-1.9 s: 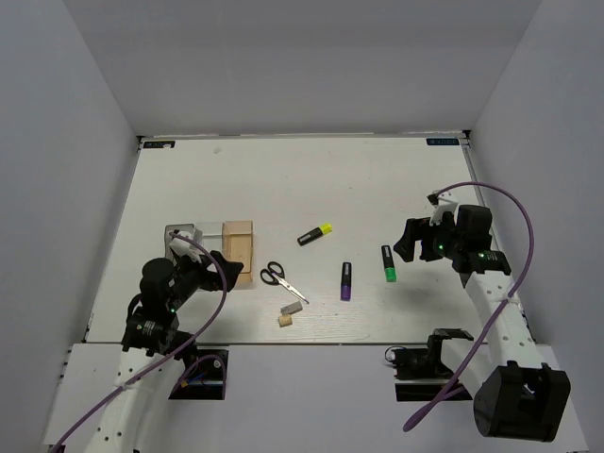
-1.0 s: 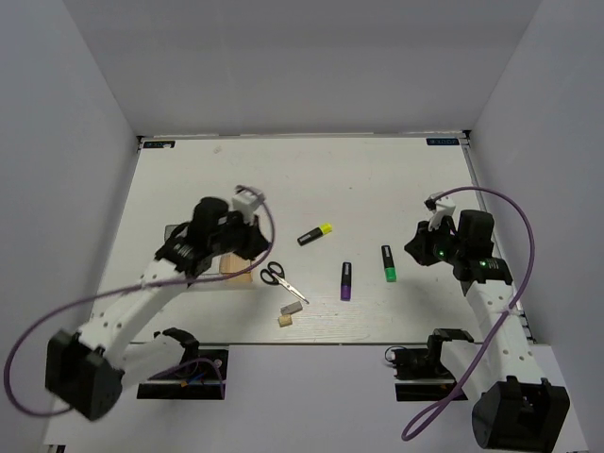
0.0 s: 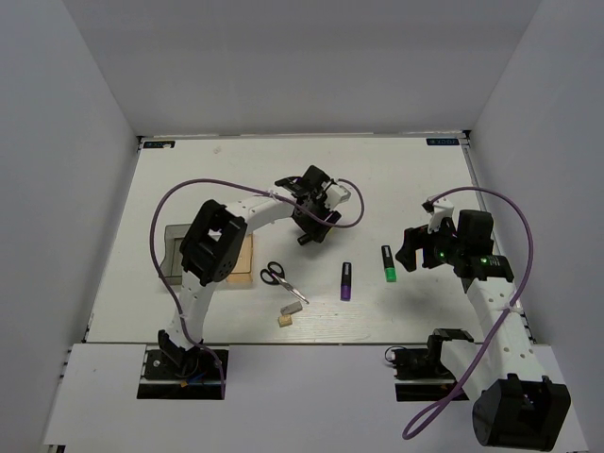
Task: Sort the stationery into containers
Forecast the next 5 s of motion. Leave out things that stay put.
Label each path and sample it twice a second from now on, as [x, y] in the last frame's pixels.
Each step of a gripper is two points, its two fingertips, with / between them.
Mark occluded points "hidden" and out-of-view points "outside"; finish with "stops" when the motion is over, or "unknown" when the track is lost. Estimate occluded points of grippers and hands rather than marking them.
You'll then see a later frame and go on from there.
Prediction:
yellow-capped highlighter: [314, 234] [306, 241] [265, 225] [242, 235] [236, 251] [236, 252] [236, 252] hidden [236, 252] stops
purple-capped highlighter: [346, 281] [346, 281] [346, 281] [346, 281] [346, 281] [346, 281] [346, 281] [346, 280] [340, 281] [320, 283] hidden
robot's left gripper: [309, 228]/[321, 241] [305, 238]/[310, 243] [259, 209]/[267, 210] [237, 234]/[245, 235] [228, 239]/[242, 240] [297, 251]/[316, 258] [334, 268]/[353, 274] [340, 275]/[353, 279] [336, 279]/[343, 282] [297, 267]/[305, 270] [237, 240]/[246, 240]
robot's right gripper: [397, 255]/[423, 246] [398, 254]/[423, 245] [398, 254]/[424, 245] [398, 254]/[424, 245] [398, 254]/[423, 245] [411, 253]/[427, 250] [415, 253]/[434, 250] [415, 252]/[435, 249] [415, 251]/[435, 248] [419, 251]/[423, 250] [389, 258]/[406, 252]

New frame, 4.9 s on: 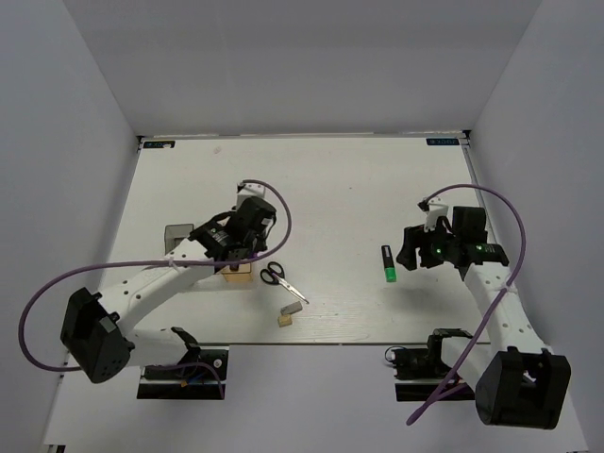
purple-capped highlighter: hidden [236, 251] [242, 258] [244, 261] [244, 261] [244, 261] [244, 261] [244, 261] hidden hidden hidden
green-capped highlighter: [389, 263] [389, 263] [389, 263] [387, 263] [335, 237] [269, 227] [240, 234] [231, 241] hidden hidden [239, 258]
robot's left gripper: [250, 237]/[258, 237] [230, 245]/[238, 245] [227, 243]/[241, 243] [221, 255]/[246, 254] [221, 275]/[244, 278] [230, 284]/[239, 286] [230, 289]/[240, 291] [230, 293]/[240, 295] [246, 293]/[246, 293] [279, 303]/[289, 314] [291, 293]/[302, 306]
robot's right gripper: [398, 258]/[418, 252] [374, 253]/[388, 247] [377, 258]/[393, 252] [384, 256]/[387, 255] [340, 243]/[344, 241] [252, 221]/[255, 219] [232, 227]/[236, 226] [227, 234]/[234, 232] [249, 215]/[249, 215] [356, 261]/[358, 260] [368, 266]/[378, 256]

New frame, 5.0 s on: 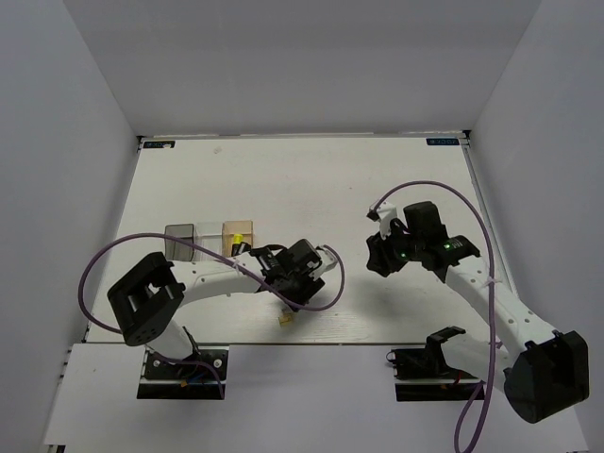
grey-white eraser: [292, 308] [290, 307] hidden [208, 250] hidden hidden hidden hidden hidden hidden hidden
robot's left gripper: [292, 293]/[303, 306] [290, 299]/[300, 311] [287, 291]/[289, 294] [208, 234]/[212, 234] [202, 243]/[212, 241] [278, 281]/[288, 290] [283, 306]/[293, 322] [288, 316]/[288, 316] [238, 246]/[240, 247] [194, 248]/[209, 246] [247, 238]/[254, 241]
robot's right gripper: [368, 265]/[378, 256] [370, 263]/[381, 254] [369, 264]/[385, 252] [376, 258]/[381, 254] [373, 260]/[384, 251] [367, 273]/[376, 261] [368, 273]/[374, 265] [368, 273]/[374, 264] [372, 268]/[372, 268] [371, 270]/[376, 264] [371, 270]/[376, 264]

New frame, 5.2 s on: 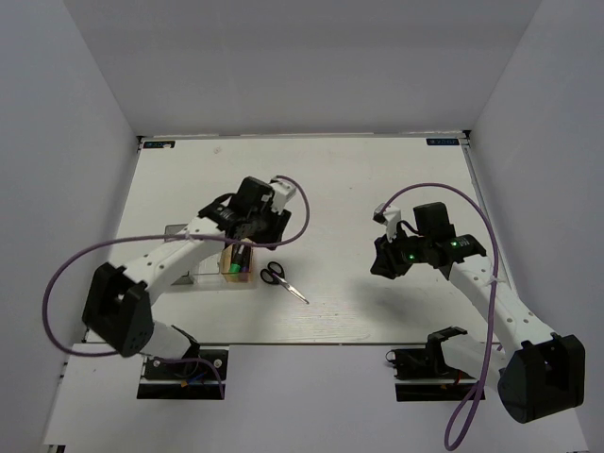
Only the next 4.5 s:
black-handled scissors: [282, 281] [282, 281] [282, 281] [284, 282] [293, 277] [260, 238] [174, 243] [171, 248] [170, 252] [170, 253]
robot's left gripper: [265, 233]/[279, 241] [275, 248]/[284, 255] [271, 260]/[278, 266] [269, 263]/[275, 269] [274, 266]/[274, 266] [225, 230]/[225, 230] [155, 264]/[155, 264] [153, 269]/[157, 266] [152, 261]/[163, 251] [164, 243]/[164, 243]
robot's right gripper: [371, 270]/[376, 264] [371, 270]/[377, 264] [372, 269]/[377, 264] [372, 269]/[378, 263] [372, 270]/[378, 263] [371, 270]/[379, 262] [372, 269]/[380, 260] [371, 269]/[381, 259] [372, 269]/[382, 258] [369, 272]/[385, 255]

